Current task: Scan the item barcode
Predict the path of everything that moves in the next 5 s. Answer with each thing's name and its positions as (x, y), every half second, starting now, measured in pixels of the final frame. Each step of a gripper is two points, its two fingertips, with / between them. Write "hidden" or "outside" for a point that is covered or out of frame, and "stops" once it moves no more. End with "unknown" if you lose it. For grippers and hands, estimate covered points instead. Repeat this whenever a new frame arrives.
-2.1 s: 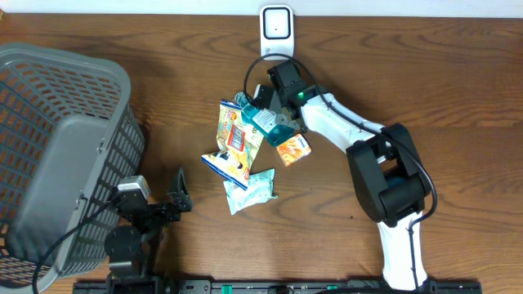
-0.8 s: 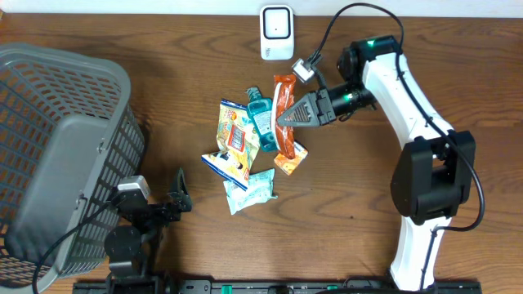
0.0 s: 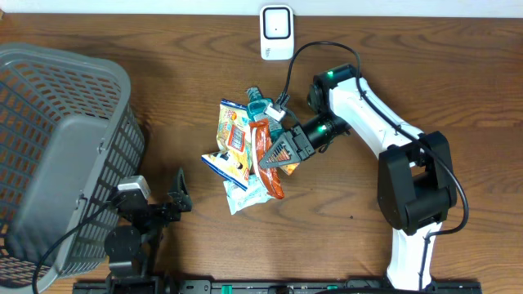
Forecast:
red snack bar: (266, 159) (267, 152) (268, 106) (269, 47) hidden hidden (297, 47) (387, 35) (461, 55) (504, 94) (510, 100)
robot's right gripper: (261, 166)/(261, 166) (263, 165)/(263, 165) (264, 108)/(264, 108) (267, 47)/(267, 47) (265, 3)/(265, 3) (272, 11)/(272, 11) (280, 27)/(280, 27) outside (504, 41)/(504, 41) outside (521, 96)/outside

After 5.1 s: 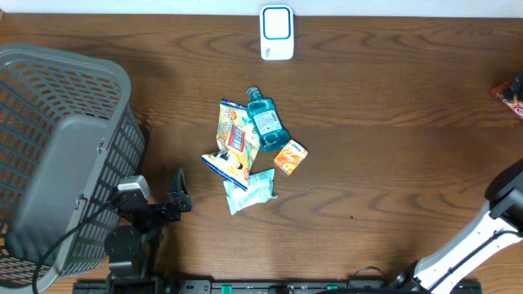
robot's right gripper: (508, 83)/outside (373, 60)/(403, 71) (297, 135)/(319, 115) (290, 154)/(310, 133) (284, 152)/(302, 131) (286, 150)/(298, 131) (288, 154)/(290, 151) (292, 153)/(292, 153) (298, 146)/(298, 146) (299, 157)/(299, 157) (299, 157)/(299, 157)

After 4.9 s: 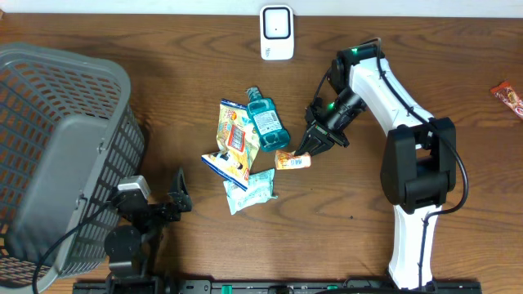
small orange packet: (293, 160) (293, 160) (293, 160) (293, 160) (293, 160) (292, 151) (288, 127) (285, 97) (297, 52) (296, 34) (293, 29)
robot's right gripper: (299, 157)/(299, 157) (299, 157)/(299, 157) (299, 157)/(299, 157) (299, 157)/(299, 157) (300, 158)/(300, 158) (300, 158)/(300, 158) (285, 115)/(285, 115) (283, 90)/(283, 90) (305, 35)/(305, 35) (301, 27)/(301, 27) (302, 19)/(302, 19)

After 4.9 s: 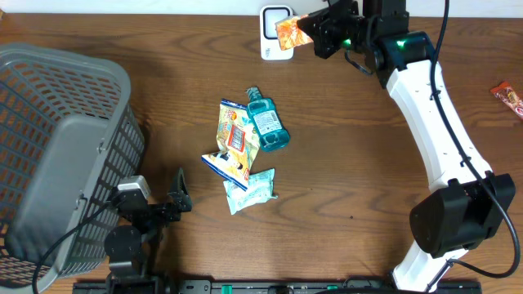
small orange packet: (293, 32) (291, 17) (283, 7) (277, 7) (277, 5) hidden hidden hidden (520, 140) stops
robot's right gripper: (302, 22)/(302, 22) (302, 2)/(302, 2) outside (282, 6)/(282, 6) outside outside (496, 24)/(496, 24) outside outside (433, 34)/(455, 55) (274, 71)/(303, 62)

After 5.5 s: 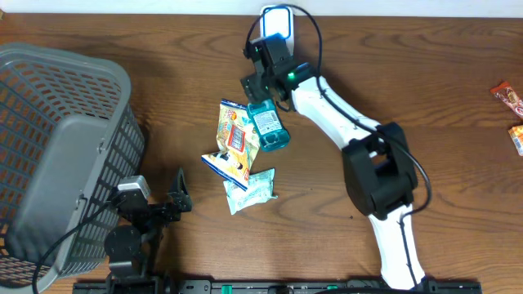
teal mouthwash bottle: (266, 121) (280, 132) (314, 150) (336, 165) (340, 167) (340, 167) (340, 167) (336, 168) (331, 171) (321, 180) (313, 188)
robot's right gripper: (248, 87)/(271, 75) (257, 103)/(269, 97) (296, 123)/(304, 120) (321, 137)/(329, 134) (314, 123)/(352, 112) (320, 146)/(352, 136) (318, 155)/(347, 146) (322, 156)/(333, 153) (319, 157)/(328, 154) (308, 169)/(318, 164) (295, 181)/(305, 174)

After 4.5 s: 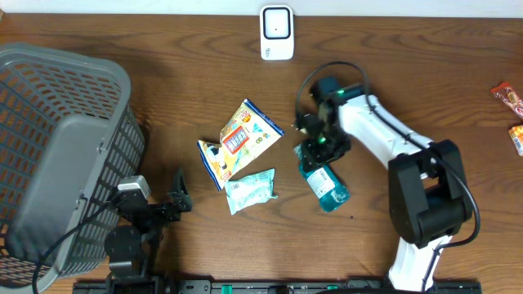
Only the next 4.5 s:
teal mouthwash bottle: (321, 180) (313, 188) (317, 190) (314, 190) (301, 187) (304, 178) (301, 164) (297, 160) (293, 163) (293, 163)
robot's right gripper: (308, 169)/(318, 164) (295, 181)/(305, 174) (300, 184)/(310, 177) (299, 188)/(309, 181) (284, 179)/(292, 174) (281, 170)/(290, 164) (281, 135)/(291, 131) (281, 149)/(287, 147) (276, 151)/(281, 148) (276, 152)/(280, 148)

